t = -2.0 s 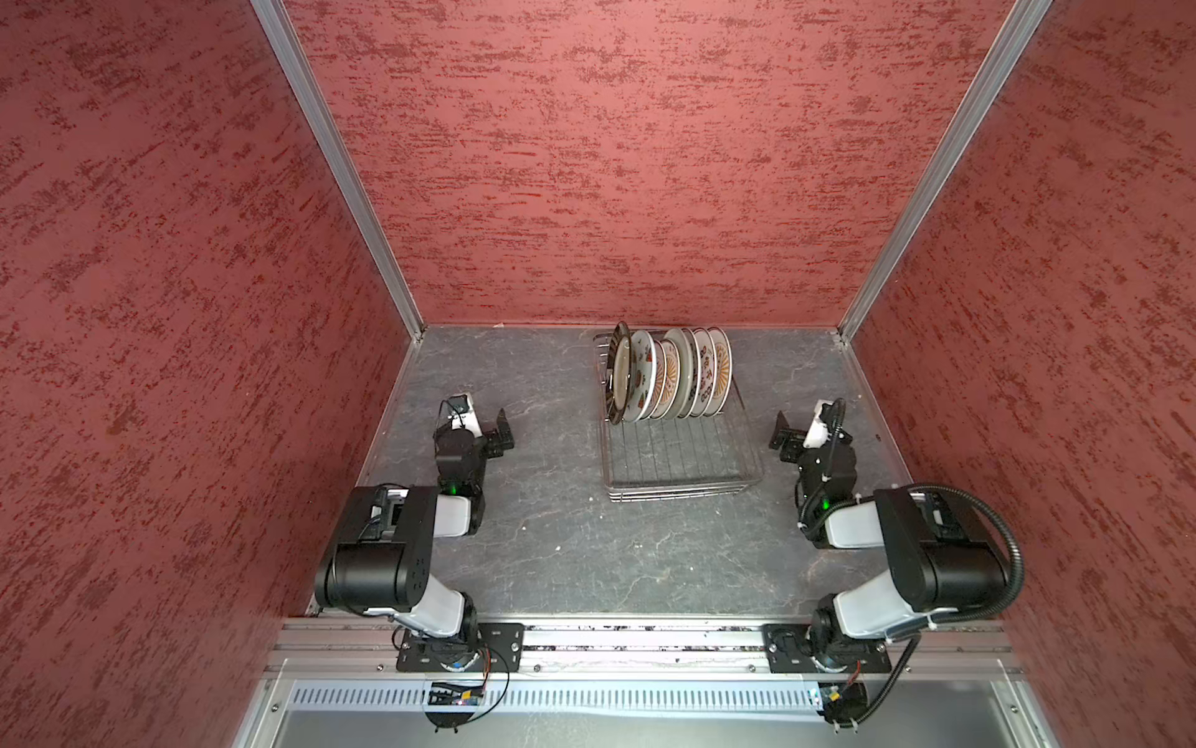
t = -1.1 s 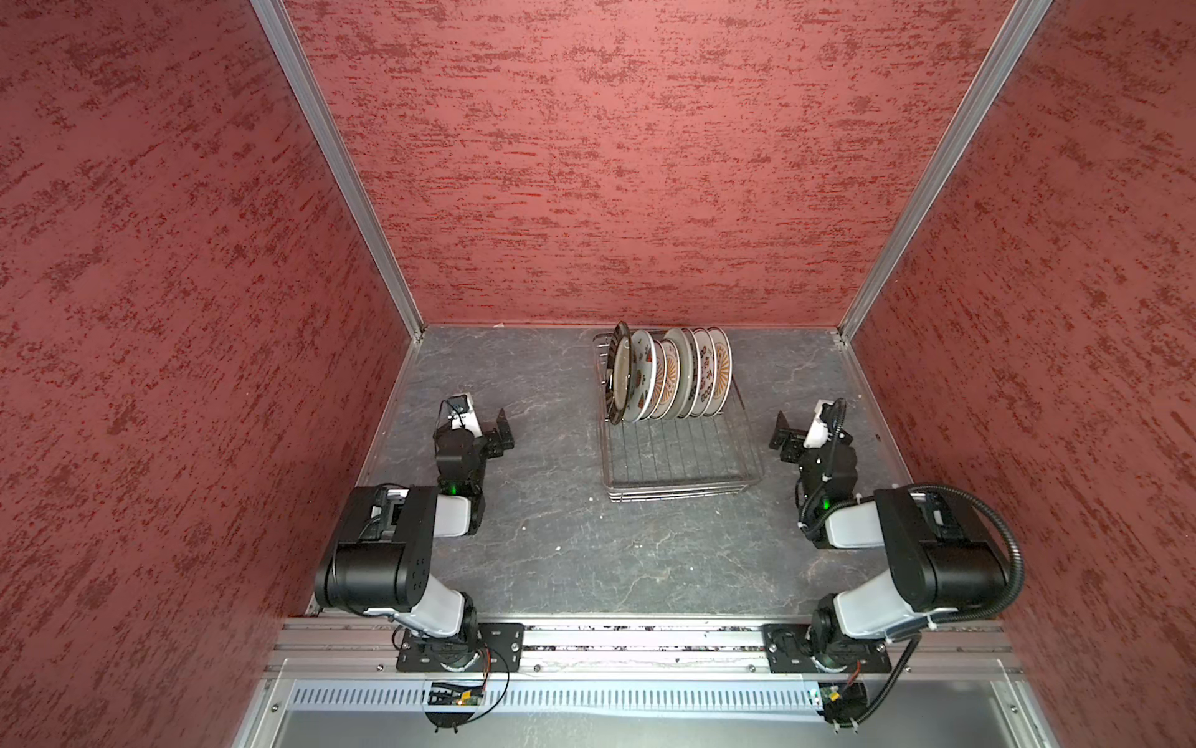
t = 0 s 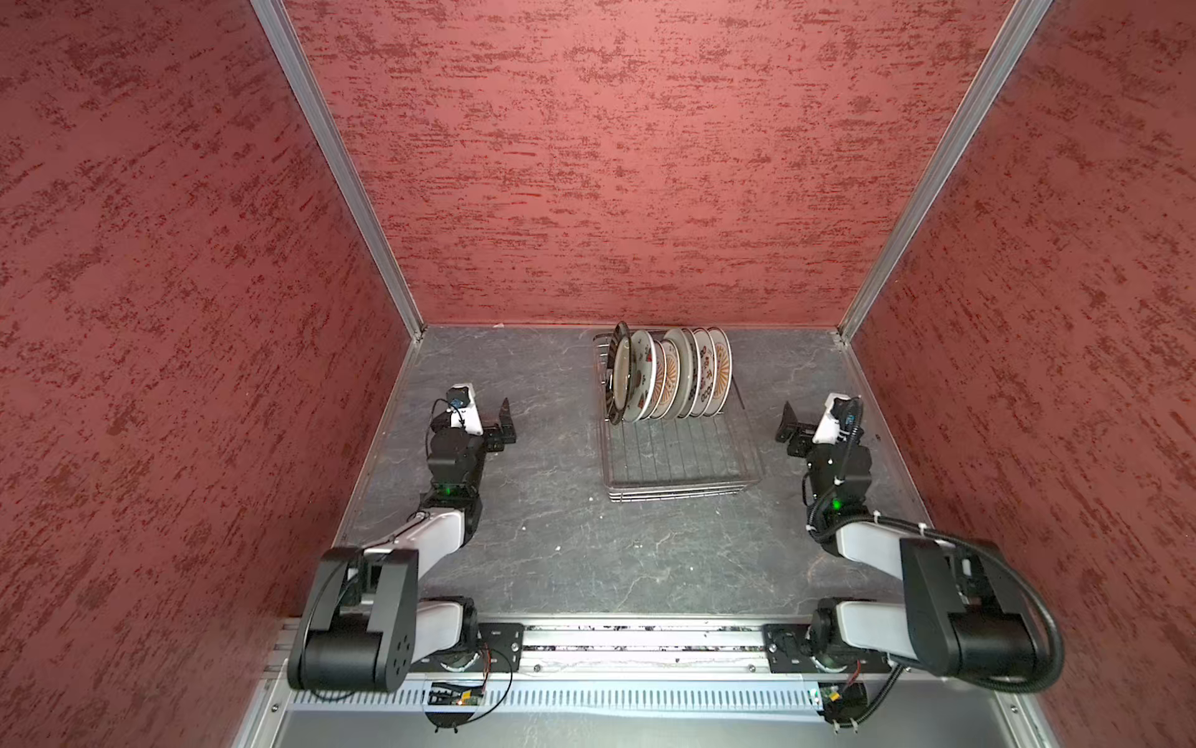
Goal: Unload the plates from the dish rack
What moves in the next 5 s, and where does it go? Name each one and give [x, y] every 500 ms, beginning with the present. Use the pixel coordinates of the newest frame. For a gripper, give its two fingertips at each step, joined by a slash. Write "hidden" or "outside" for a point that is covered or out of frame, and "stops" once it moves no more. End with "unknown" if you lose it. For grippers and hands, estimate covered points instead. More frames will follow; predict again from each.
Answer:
robot's left gripper: [458, 403]/[505, 400] [467, 386]/[506, 382] [504, 387]/[529, 384] [546, 383]/[572, 387] [554, 389]/[581, 393] [566, 394]/[591, 399] [566, 396]/[591, 399] [562, 399]/[591, 399] [554, 402]/[584, 398] stops
robot's right gripper: [788, 404]/[835, 411] [803, 375]/[842, 382] [775, 347]/[800, 351] [696, 331]/[734, 334] [620, 337]/[657, 332] [614, 348]/[638, 344] [621, 351]/[636, 349] [625, 347]/[636, 346] [632, 343]/[636, 342] stops

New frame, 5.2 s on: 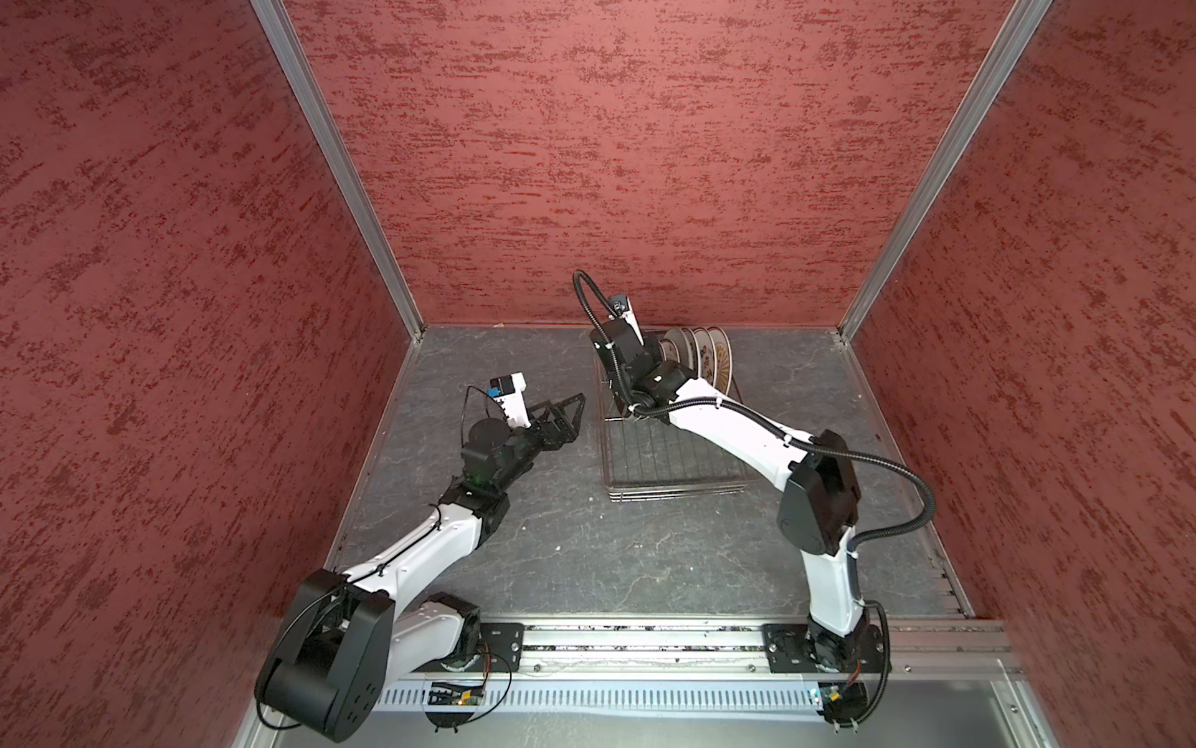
cream plate with dark striped rim: [617, 368] [626, 367] [651, 391] [671, 426] [673, 441] [665, 449] [656, 449] [647, 447] [629, 443] [594, 430] [549, 419]
robot's left gripper: [551, 402]/[582, 397] [554, 401]/[584, 399] [560, 412]/[587, 415] [581, 436]/[605, 443] [595, 456]/[613, 453] [612, 462]/[622, 459] [614, 461]/[616, 459] [605, 456]/[607, 455] [590, 453]/[591, 452] [555, 441]/[556, 439] [510, 439]/[511, 437]
robot's right gripper: [632, 336]/[636, 335] [647, 339]/[651, 338] [689, 367]/[693, 366] [709, 411]/[711, 412] [715, 429]/[716, 430] [708, 432]/[709, 433] [699, 434]/[700, 436] [690, 431]/[693, 433] [669, 425]/[685, 430] [666, 425]/[686, 424] [612, 439]/[641, 422]

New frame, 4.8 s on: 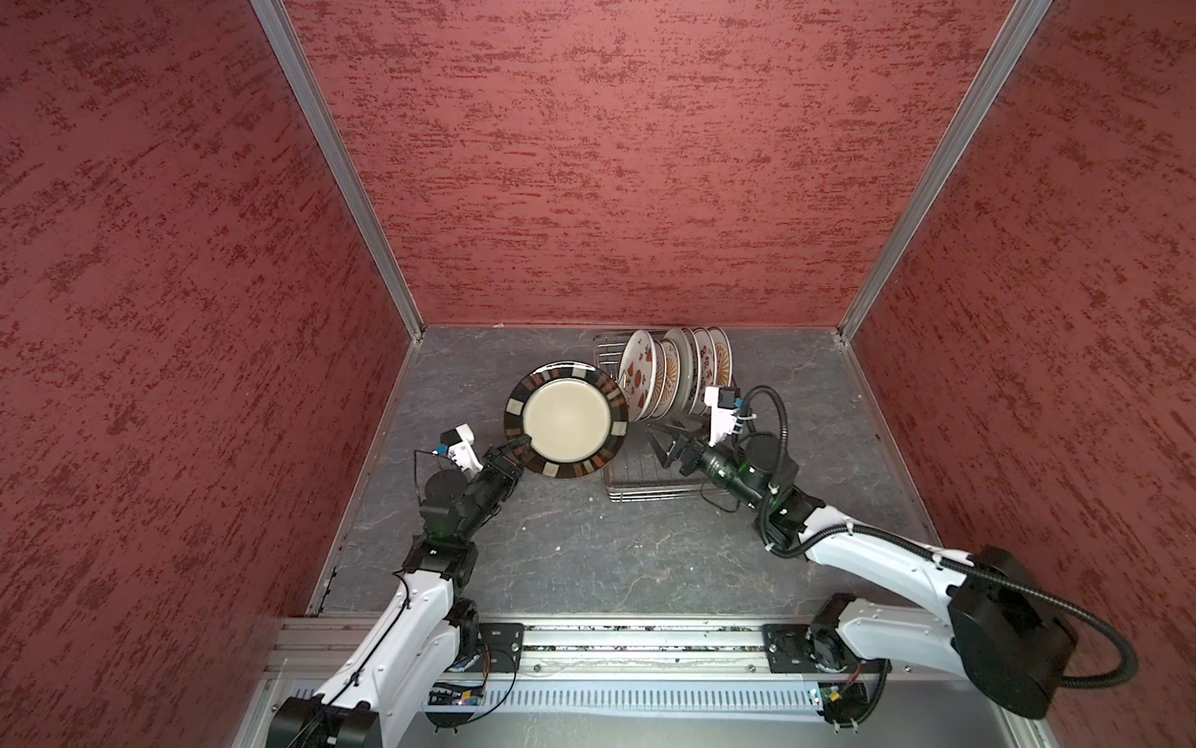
cream plate with dark striped rim: [566, 419] [523, 419] [511, 424] [499, 430] [490, 411] [486, 398] stops
robot's left gripper: [527, 438]/[528, 437] [492, 444]/[493, 442] [477, 459]/[478, 456] [474, 454]/[475, 451] [469, 437]/[469, 435] [465, 423]/[465, 421] [463, 428]/[463, 414] [453, 440]/[453, 407] [439, 452]/[440, 415] [443, 451]/[453, 416] [483, 438]/[508, 421]
robot's right gripper: [642, 425]/[668, 416] [581, 447]/[612, 424] [551, 453]/[582, 427] [543, 467]/[573, 439] [539, 471]/[568, 442] [525, 463]/[554, 435] [524, 465]/[553, 438] [521, 472]/[549, 443] [509, 490]/[535, 454] [517, 491]/[544, 452] [555, 470]/[589, 434]

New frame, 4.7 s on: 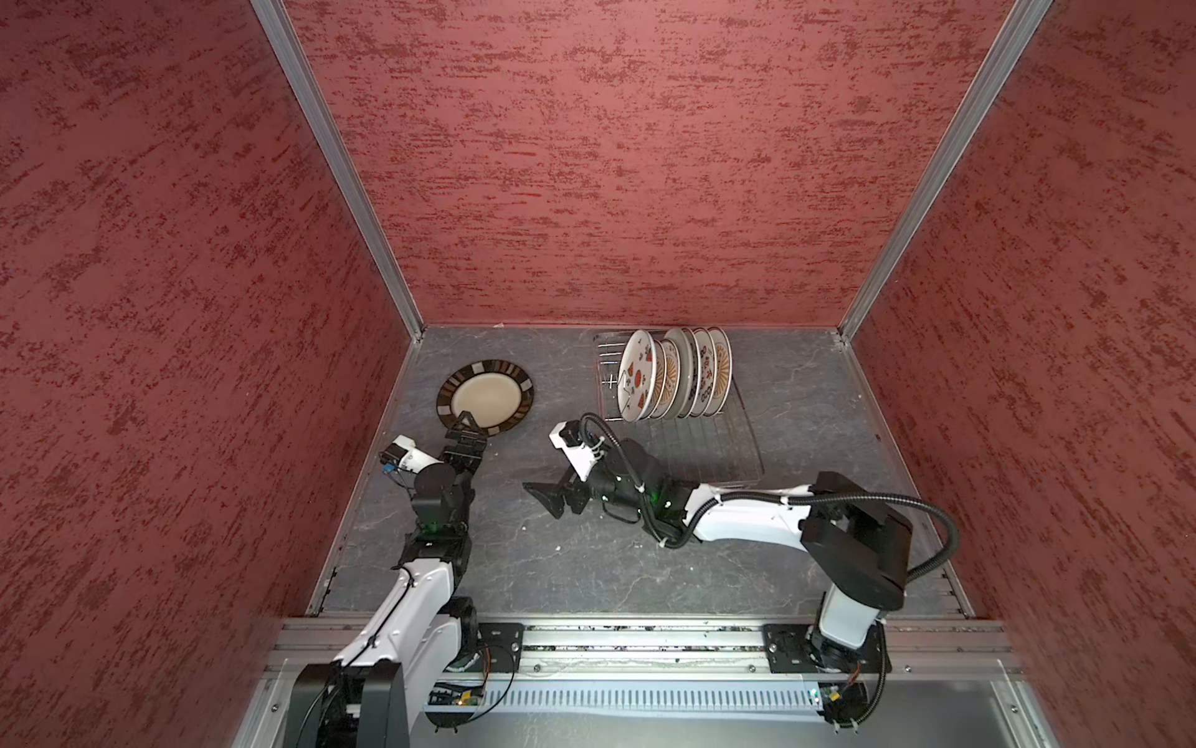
robot's left gripper: [451, 445]/[467, 413] [521, 449]/[549, 443] [559, 455]/[584, 462] stops
robot's right gripper: [525, 485]/[553, 446] [581, 441]/[620, 413] [634, 386]/[672, 382] [642, 369]/[664, 370] [650, 367]/[661, 367] [651, 367]/[658, 367] [654, 362]/[658, 362] [649, 362]/[654, 363] [651, 355]/[656, 355] [663, 360]/[668, 360] [674, 365]/[679, 365]

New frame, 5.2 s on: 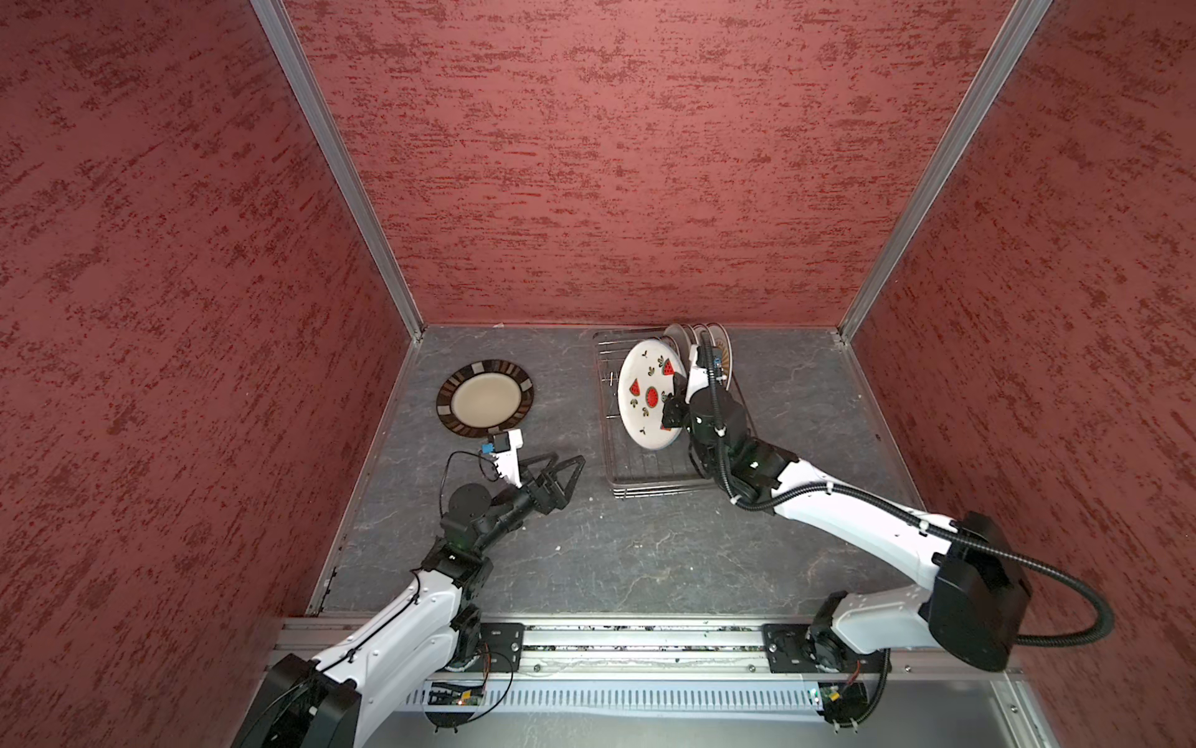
white watermelon-pattern plate: [652, 395] [642, 410] [630, 420] [616, 429] [602, 437] [600, 439] [600, 440] [590, 433] [568, 416] [531, 398] [506, 402]
robot's left gripper: [558, 454]/[582, 459] [559, 456]/[581, 463] [555, 460]/[578, 467] [566, 466]/[578, 468] [571, 469]/[576, 469] [571, 470]/[574, 470] [571, 471]/[573, 470] [564, 465]/[565, 465] [545, 452]/[546, 450] [513, 434]/[514, 432] [495, 437]/[495, 434]
robot's right gripper: [675, 375]/[680, 375] [678, 384]/[682, 384] [645, 406]/[648, 406] [636, 410]/[638, 410] [634, 410]/[636, 410] [630, 411]/[632, 410] [624, 411]/[634, 408] [626, 410]/[650, 404] [625, 414]/[651, 407] [604, 425]/[632, 408] [566, 451]/[590, 423]

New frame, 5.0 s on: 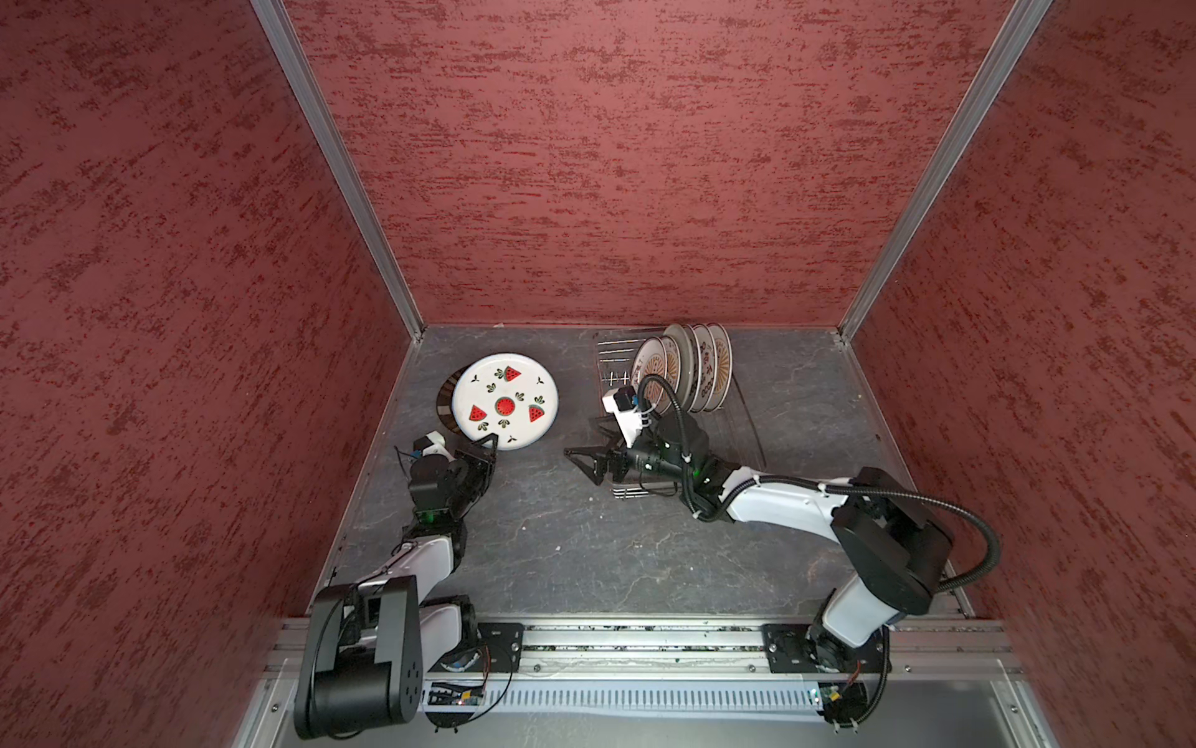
white watermelon-pattern plate: [505, 402] [494, 399] [485, 401] [476, 402] [475, 400] [477, 398] stops
robot's left gripper: [494, 438]/[495, 434] [485, 434]/[485, 430] [480, 432]/[480, 428] [471, 431]/[471, 428] [472, 431]/[472, 427] [472, 425]/[472, 421] [474, 430]/[475, 419] [472, 431]/[475, 407] [470, 433]/[474, 410] [473, 445]/[478, 422] [469, 450]/[475, 424]
robot's right gripper: [564, 452]/[588, 424] [534, 452]/[561, 424] stops

